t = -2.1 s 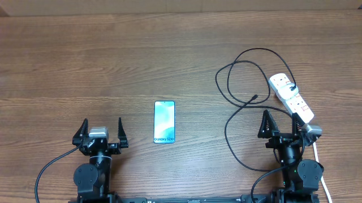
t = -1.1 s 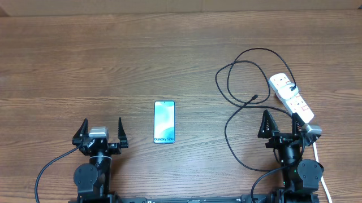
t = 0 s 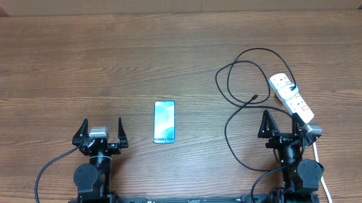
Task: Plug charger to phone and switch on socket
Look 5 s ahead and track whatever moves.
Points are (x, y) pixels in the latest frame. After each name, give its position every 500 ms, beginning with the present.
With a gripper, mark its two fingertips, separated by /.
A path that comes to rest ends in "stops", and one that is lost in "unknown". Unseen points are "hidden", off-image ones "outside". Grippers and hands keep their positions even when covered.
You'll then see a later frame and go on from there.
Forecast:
robot's left gripper: (87, 120)/(119, 119) (87, 120)/(119, 119) (87, 120)/(119, 119) (87, 120)/(119, 119) (87, 120)/(119, 119) (87, 120)/(119, 119) (87, 120)/(119, 119) (87, 120)/(119, 119) (87, 120)/(119, 119) (87, 120)/(119, 119) (90, 110)/(125, 114)

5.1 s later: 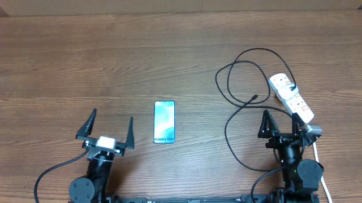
robot's left gripper: (96, 109)/(130, 117) (96, 76)/(134, 94) (151, 51)/(170, 71) (158, 93)/(185, 97) (148, 109)/(176, 110) (149, 120)/(176, 120) (151, 124)/(176, 125) (152, 122)/(177, 123) (151, 124)/(177, 124) (151, 124)/(177, 125) (155, 124)/(174, 124)

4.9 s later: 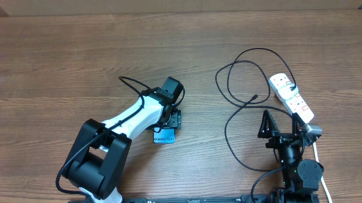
Galaxy smartphone with blue screen: (165, 122) (165, 122) (167, 115) (173, 114) (180, 113) (176, 113) (176, 103) (181, 92) (181, 91) stops
robot's left gripper: (154, 124)/(174, 124) (155, 124)/(174, 124) (157, 118)/(177, 118) (162, 114)/(181, 114) (172, 119)/(191, 116) (169, 121)/(187, 113) (171, 110)/(184, 98) (176, 97)/(185, 82) (179, 97)/(186, 80) stops

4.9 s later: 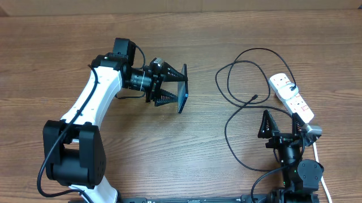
Galaxy smartphone with blue screen: (183, 89) (182, 87) (177, 88) (172, 93) (171, 96) stops
robot's left gripper: (180, 97)/(186, 79) (179, 95)/(186, 79) (173, 94)/(183, 80) (165, 99)/(178, 87) (165, 103)/(180, 93) stops
robot's right gripper: (267, 112)/(293, 114) (267, 112)/(293, 114) (267, 112)/(293, 114) (267, 112)/(293, 114) (260, 114)/(278, 114) (258, 115)/(259, 120) (226, 136)/(232, 134) (192, 136)/(207, 134) (174, 116)/(192, 114) (167, 105)/(183, 103) (169, 104)/(183, 104)

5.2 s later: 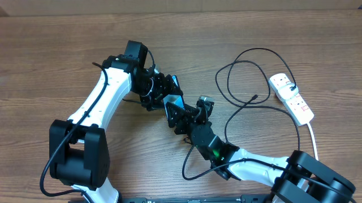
robot's left gripper: (166, 105)/(181, 94) (166, 105)/(181, 93) (166, 104)/(181, 93) (167, 103)/(181, 92) (166, 103)/(180, 92) (166, 103)/(182, 93) (166, 102)/(182, 92) (165, 103)/(183, 92) (163, 101)/(182, 86) (122, 103)/(139, 86) (108, 103)/(120, 95)
robot's right gripper: (169, 105)/(183, 106) (166, 100)/(177, 102) (168, 102)/(176, 104) (169, 103)/(173, 104) (169, 104)/(172, 105) (171, 105)/(172, 105) (172, 105)/(173, 105) (172, 105)/(172, 105) (173, 104)/(173, 104) (178, 98)/(178, 98) (172, 106)/(172, 106)

